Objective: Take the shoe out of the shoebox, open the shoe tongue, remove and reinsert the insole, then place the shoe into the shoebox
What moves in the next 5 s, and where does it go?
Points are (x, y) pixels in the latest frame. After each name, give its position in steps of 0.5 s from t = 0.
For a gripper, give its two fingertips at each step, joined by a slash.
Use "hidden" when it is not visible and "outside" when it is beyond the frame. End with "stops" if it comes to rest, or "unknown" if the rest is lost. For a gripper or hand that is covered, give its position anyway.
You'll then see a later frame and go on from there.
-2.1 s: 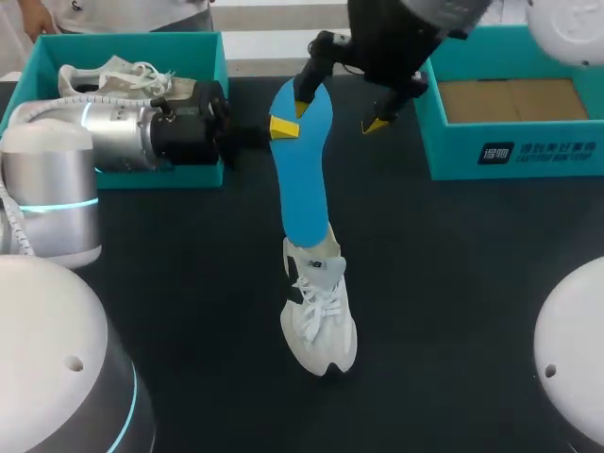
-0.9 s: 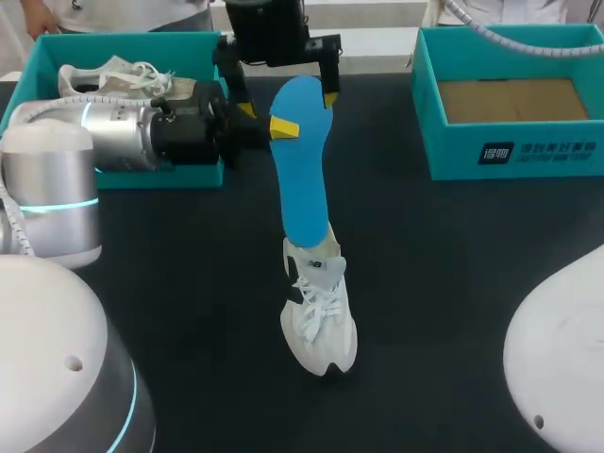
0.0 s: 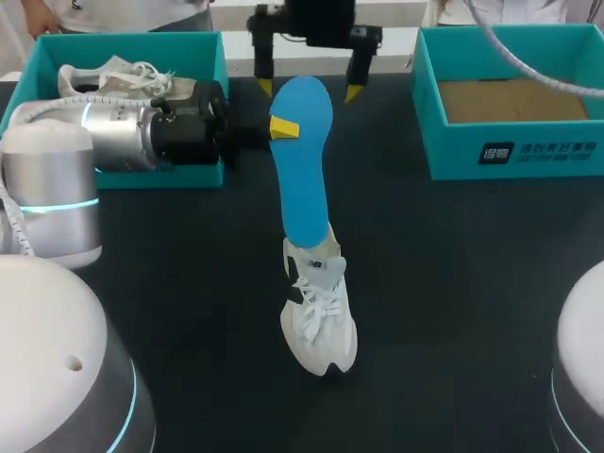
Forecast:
black and blue insole: (302, 157) (302, 157) (302, 157) (302, 154) (301, 151) (301, 148) (301, 145) (300, 142) (300, 139) (299, 136) (299, 133)
robot's left gripper: (298, 137)/(298, 135) (298, 137)/(298, 135) (298, 137)/(298, 135) (298, 137)/(298, 135) (298, 137)/(298, 135) (298, 137)/(298, 135) (302, 132)/(302, 130) (299, 117)/(299, 117) (297, 116)/(296, 118) (293, 121)/(293, 124) (293, 121)/(293, 124)
robot's right gripper: (274, 96)/(340, 101) (302, 88)/(363, 104) (326, 78)/(374, 104) (338, 107)/(364, 139) (365, 99)/(358, 137) (367, 113)/(364, 150) stops

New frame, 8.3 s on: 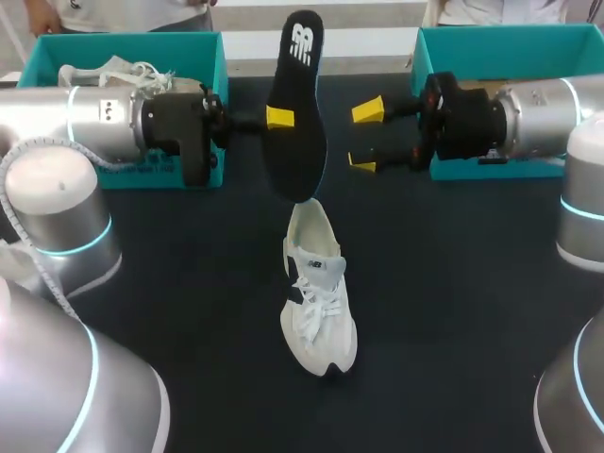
black and blue insole: (296, 113) (300, 125) (312, 130) (317, 134) (321, 138) (329, 103) (333, 83) (337, 87) (334, 116) (332, 124) (329, 129)
robot's left gripper: (293, 124)/(293, 125) (296, 133)/(296, 135) (309, 134)/(309, 136) (318, 136)/(318, 138) (317, 135)/(317, 143) (278, 114)/(282, 160) (273, 118)/(276, 169) (256, 142)/(253, 198) (249, 191)/(247, 241) (262, 208)/(256, 254) (262, 210)/(255, 257)
robot's right gripper: (351, 123)/(349, 161) (349, 129)/(347, 166) (325, 142)/(325, 168) (317, 155)/(317, 157) (318, 155)/(318, 157) (332, 131)/(332, 132) (326, 118)/(326, 118) (328, 121)/(329, 121) (329, 156)/(329, 156) (325, 165)/(326, 164) (325, 165)/(326, 164)

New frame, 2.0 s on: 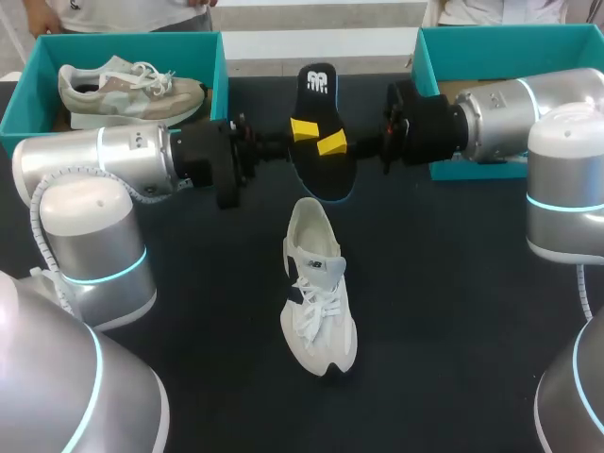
black and blue insole: (321, 138) (329, 103) (333, 83) (337, 87) (334, 116) (332, 124) (329, 129) (324, 138) (318, 146) (312, 153) (310, 156)
robot's left gripper: (317, 135)/(317, 143) (278, 114)/(282, 160) (273, 118)/(276, 169) (256, 142)/(253, 198) (249, 191)/(247, 241) (262, 208)/(256, 254) (262, 210)/(255, 257) (269, 215)/(262, 262) (280, 214)/(272, 260) (287, 208)/(279, 255) (289, 203)/(280, 250)
robot's right gripper: (318, 155)/(318, 157) (332, 131)/(332, 132) (326, 118)/(326, 118) (328, 121)/(329, 121) (329, 156)/(329, 156) (325, 165)/(326, 164) (325, 165)/(326, 164) (319, 183)/(319, 183) (315, 194)/(315, 194) (308, 194)/(309, 194) (306, 196)/(307, 195)

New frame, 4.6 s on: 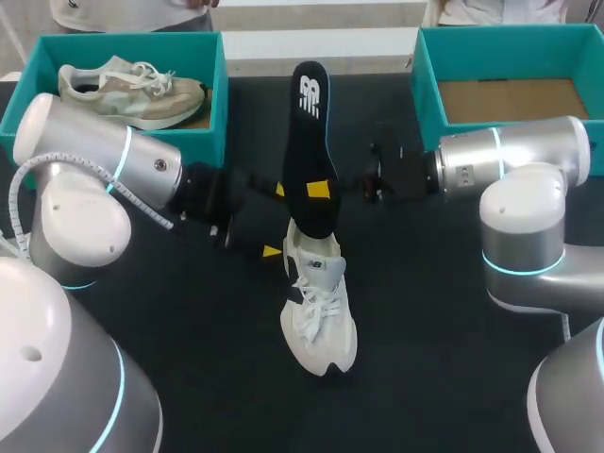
black and blue insole: (311, 155) (309, 156) (305, 163) (309, 190) (311, 201) (309, 202) (309, 209) (309, 216) (310, 232) (311, 238) (312, 246)
robot's right gripper: (308, 194)/(308, 193) (306, 196)/(306, 195) (303, 199)/(303, 198) (306, 228)/(307, 227) (312, 243)/(313, 242) (306, 232)/(310, 222) (309, 237)/(309, 236) (312, 237)/(313, 234) (309, 237)/(309, 236) (311, 243)/(312, 240) (307, 231)/(308, 230)

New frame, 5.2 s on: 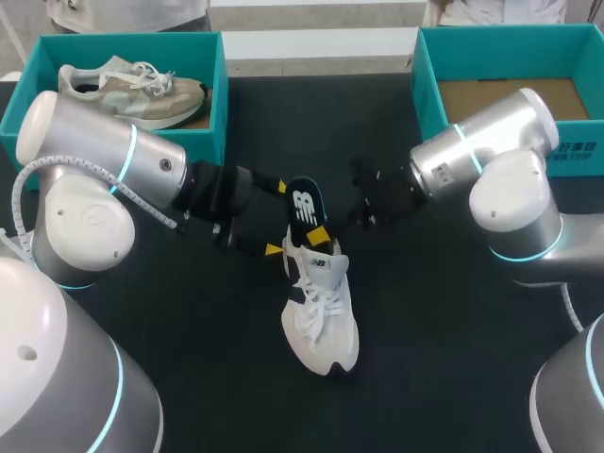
black and blue insole: (312, 252) (314, 261) (316, 271) (317, 277) (318, 281) (318, 282) (318, 282) (318, 282) (318, 282) (318, 282) hidden
robot's left gripper: (290, 204)/(281, 251) (290, 204)/(281, 251) (290, 204)/(281, 251) (290, 204)/(281, 251) (290, 204)/(281, 251) (290, 204)/(281, 251) (294, 191)/(281, 240) (229, 174)/(206, 222) (166, 118)/(157, 172) stops
robot's right gripper: (310, 241)/(310, 241) (309, 250)/(312, 245) (306, 236)/(307, 235) (308, 254)/(309, 252) (303, 234)/(306, 227) (303, 203)/(308, 194) (331, 218)/(331, 217) (326, 214)/(326, 214) (315, 229)/(315, 229) (314, 235)/(314, 235) (319, 256)/(319, 256)

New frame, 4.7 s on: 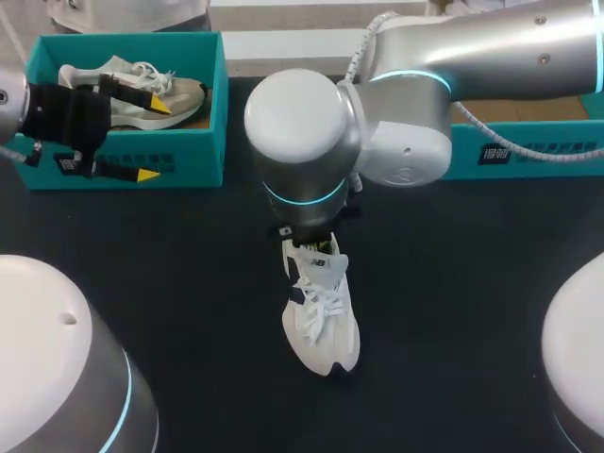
robot's right gripper: (316, 246)/(316, 246) (319, 261)/(319, 261) (320, 230)/(320, 230) (314, 244)/(314, 244) (327, 243)/(327, 243) (328, 249)/(328, 249) (318, 252)/(318, 252) (309, 245)/(309, 245) (316, 242)/(316, 242) (319, 260)/(321, 260) (296, 271)/(334, 262)

